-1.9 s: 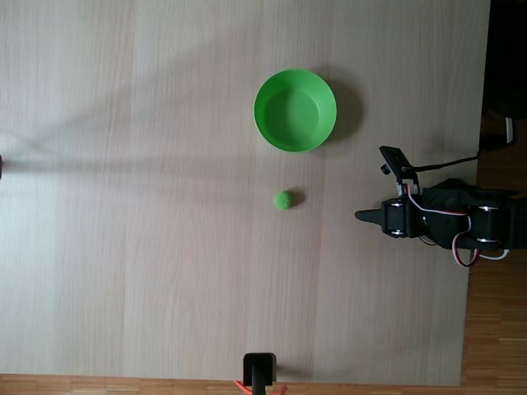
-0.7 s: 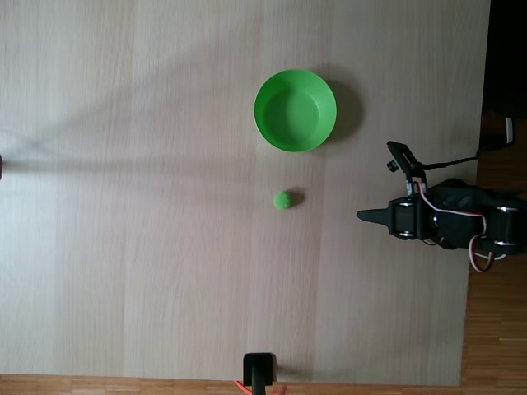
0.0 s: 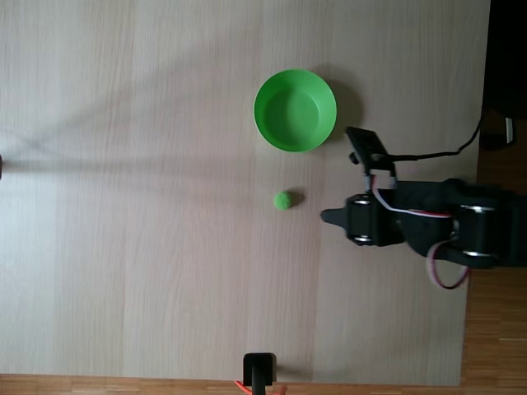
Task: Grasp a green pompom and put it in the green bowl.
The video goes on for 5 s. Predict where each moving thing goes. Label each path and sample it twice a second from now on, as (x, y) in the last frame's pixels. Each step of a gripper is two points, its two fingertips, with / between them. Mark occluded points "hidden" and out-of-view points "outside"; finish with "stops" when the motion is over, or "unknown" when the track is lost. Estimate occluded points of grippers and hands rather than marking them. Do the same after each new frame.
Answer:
green pompom: (282, 200) (282, 200) (282, 200) (282, 200) (282, 200) (284, 202) (287, 204) (289, 206) stops
gripper: (322, 212)/(322, 212) (304, 208)/(300, 208) (305, 206)/(269, 205) (311, 195)/(273, 191) (304, 193)/(267, 190) (303, 192)/(276, 191) (304, 192)/(278, 191) (303, 194)/(278, 194) (311, 195)/(285, 196) stops

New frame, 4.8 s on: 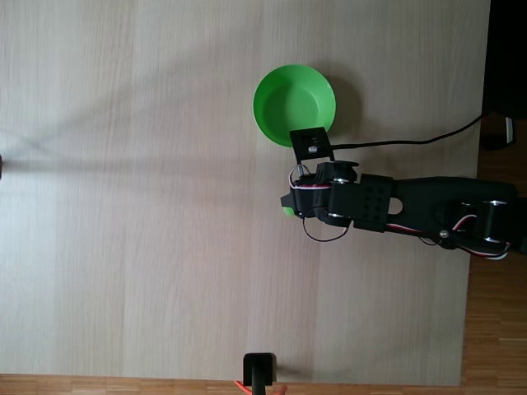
gripper: (312, 194)/(286, 198) (311, 198)/(285, 204) (311, 203)/(286, 210) (313, 198)/(288, 204) (307, 198)/(282, 204) (307, 198)/(284, 203) (306, 198)/(292, 201) (305, 198)/(291, 201) (303, 198)/(301, 198) (299, 177)/(296, 177) (308, 113)/(306, 113)

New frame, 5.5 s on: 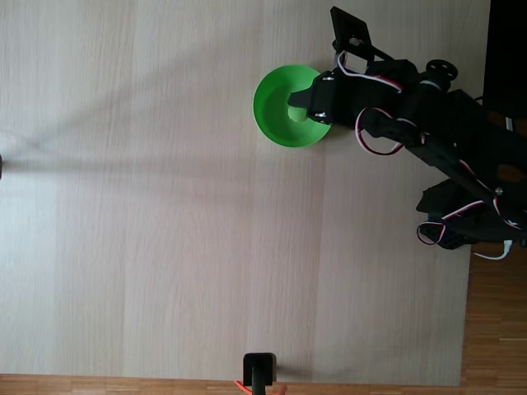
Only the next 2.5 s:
green pompom: (297, 112) (277, 108) (277, 95) stops
gripper: (302, 99)/(292, 95) (306, 110)/(281, 103) (323, 167)/(297, 171) (349, 200)/(327, 208) (364, 203)/(362, 204) (369, 205)/(369, 205)

